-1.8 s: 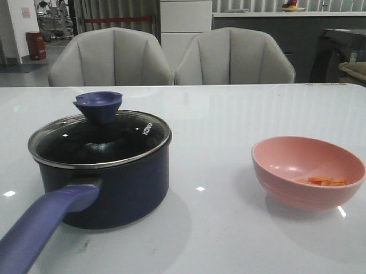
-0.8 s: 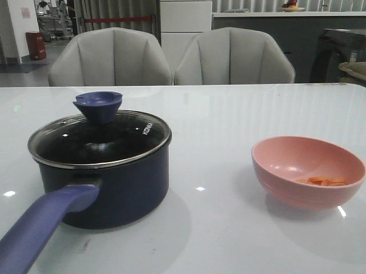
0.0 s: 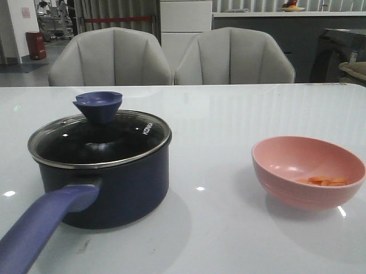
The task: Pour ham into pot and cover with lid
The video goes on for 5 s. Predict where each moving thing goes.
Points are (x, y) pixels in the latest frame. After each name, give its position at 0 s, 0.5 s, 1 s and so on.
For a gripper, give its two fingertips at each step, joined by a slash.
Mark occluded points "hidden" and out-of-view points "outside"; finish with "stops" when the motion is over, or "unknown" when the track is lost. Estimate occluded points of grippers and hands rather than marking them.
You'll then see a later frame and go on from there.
glass lid with blue knob: (100, 135) (100, 135) (100, 135) (100, 135) (100, 135) (100, 135) (100, 135) (100, 135) (100, 135) (103, 135) (111, 128)
left gripper: outside outside outside outside outside (40, 64)/(108, 60) (70, 98)/(138, 95) (71, 115)/(139, 113) (76, 118)/(134, 117) (81, 117)/(133, 114) (91, 110)/(141, 108)

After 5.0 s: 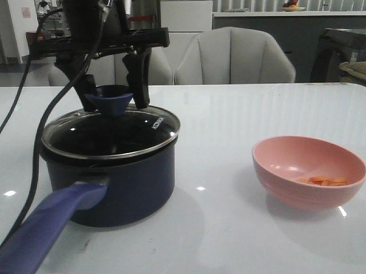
glass lid with blue knob: (111, 127) (116, 115) (81, 135) (46, 155) (11, 174) (14, 175) stops
left gripper: (91, 110)/(141, 107) (95, 99)/(145, 95) outside outside outside (0, 167)/(2, 163) outside outside outside outside outside

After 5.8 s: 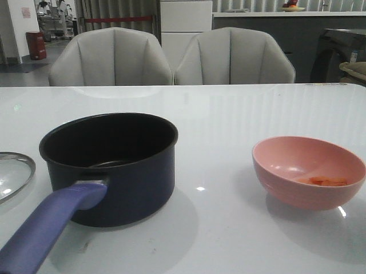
pink bowl: (309, 172) (309, 172) (303, 168) (280, 124) (232, 63) (131, 37) (100, 21) (98, 12) (97, 10) (96, 9) (172, 28)
orange ham slices: (323, 183) (323, 183) hidden hidden (234, 83) (136, 69) (108, 63) (113, 94) hidden hidden hidden
right gripper: outside (332, 151)/(365, 157) (329, 162)/(354, 167) (306, 129)/(326, 132) (258, 67)/(278, 69) (160, 38)/(179, 41) (113, 23)/(132, 27) (116, 31)/(132, 35) (115, 24)/(131, 28) (113, 17)/(130, 20) (185, 25)/(204, 29)

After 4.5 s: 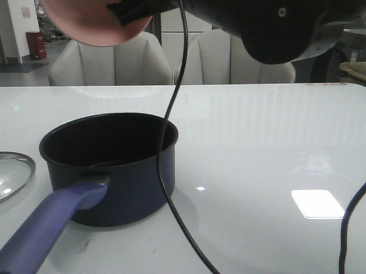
pink bowl: (96, 9) (174, 28) (246, 60) (311, 113) (318, 160) (317, 163) stops
right gripper: (113, 17)/(130, 20) (187, 26)/(206, 30) (268, 61)/(289, 63) (335, 114)/(357, 118) (340, 141)/(365, 146) (332, 80)/(365, 87) outside outside outside outside outside

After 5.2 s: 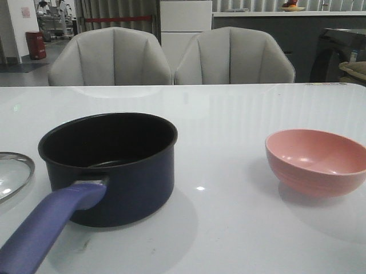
glass lid with blue knob: (14, 175) (14, 175) (14, 175) (14, 175) (14, 175) (15, 170) (20, 152) (42, 109) (83, 99) (105, 117) (105, 127)
left gripper: outside outside (0, 149)/(3, 147) (0, 167)/(4, 165) (0, 168)/(2, 165) (0, 162)/(1, 158) (3, 143)/(10, 139) (17, 98)/(52, 92) (57, 82)/(104, 81) (83, 97)/(128, 101) (79, 93)/(124, 98)

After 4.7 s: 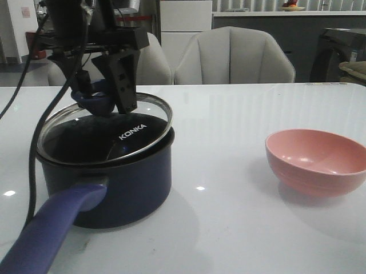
left gripper: (85, 106)/(128, 111) (75, 83)/(122, 89) (66, 61)/(115, 66) (59, 43)/(110, 47) outside outside outside outside outside outside outside

